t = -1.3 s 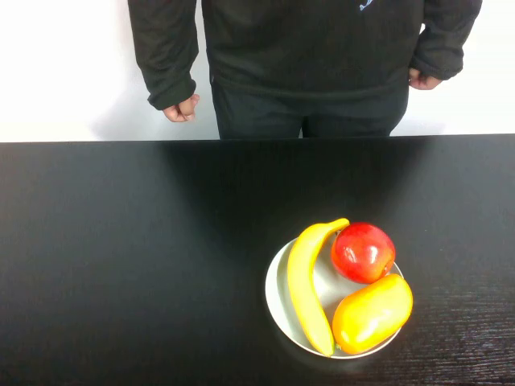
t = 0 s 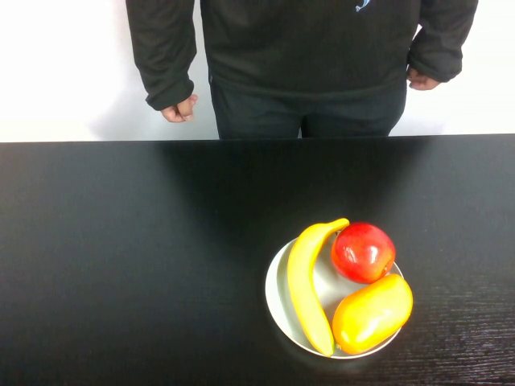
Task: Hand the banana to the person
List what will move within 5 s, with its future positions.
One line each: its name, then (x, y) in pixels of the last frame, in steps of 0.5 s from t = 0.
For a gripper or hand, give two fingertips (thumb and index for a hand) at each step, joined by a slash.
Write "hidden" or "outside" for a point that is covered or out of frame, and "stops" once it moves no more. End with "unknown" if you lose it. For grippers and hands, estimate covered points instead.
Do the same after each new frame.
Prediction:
yellow banana: (306, 283) (306, 283) (306, 283) (306, 283) (306, 283) (306, 283) (307, 283) (321, 263) (352, 216) (384, 169) (350, 144)
human hand on the left: (196, 97)/(190, 118) (198, 98)/(192, 119) (200, 99)/(195, 120) (199, 99)/(194, 120) (198, 100)/(193, 120) (197, 100)/(193, 122) (199, 100)/(195, 122) (205, 110)/(213, 134) (212, 136)/(251, 166) (220, 161)/(289, 199) (225, 164)/(296, 195)
robot's right gripper: outside outside outside (436, 285)/(437, 285) (283, 279)/(317, 270) (284, 282)/(317, 271) (282, 291)/(314, 282) (291, 297)/(310, 292) (281, 264)/(303, 259) (359, 193)/(386, 185) (317, 104)/(331, 80)

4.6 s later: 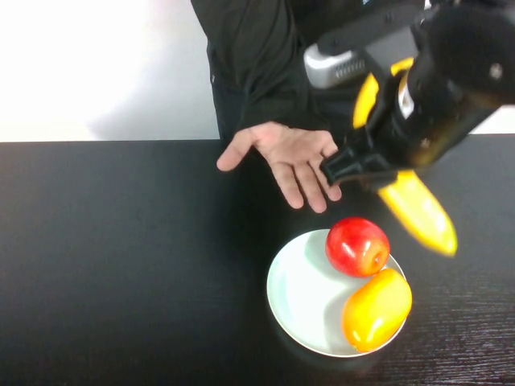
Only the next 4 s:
yellow banana: (390, 159) (340, 141) (289, 122) (282, 129) (271, 133) (274, 136) (273, 138) (268, 138) (260, 134)
human hand on the left: (221, 166)/(297, 205) (225, 163)/(296, 192) (229, 160)/(295, 179) (232, 166)/(291, 167) (229, 176)/(283, 146) (237, 178)/(288, 148) (239, 180)/(287, 152) (234, 178)/(282, 152) (225, 174)/(272, 149)
robot's right gripper: (366, 178)/(392, 167) (303, 109)/(313, 85) (283, 147)/(288, 124) (282, 148)/(297, 106) (333, 88)/(338, 84) (473, 193)/(473, 193) outside outside outside

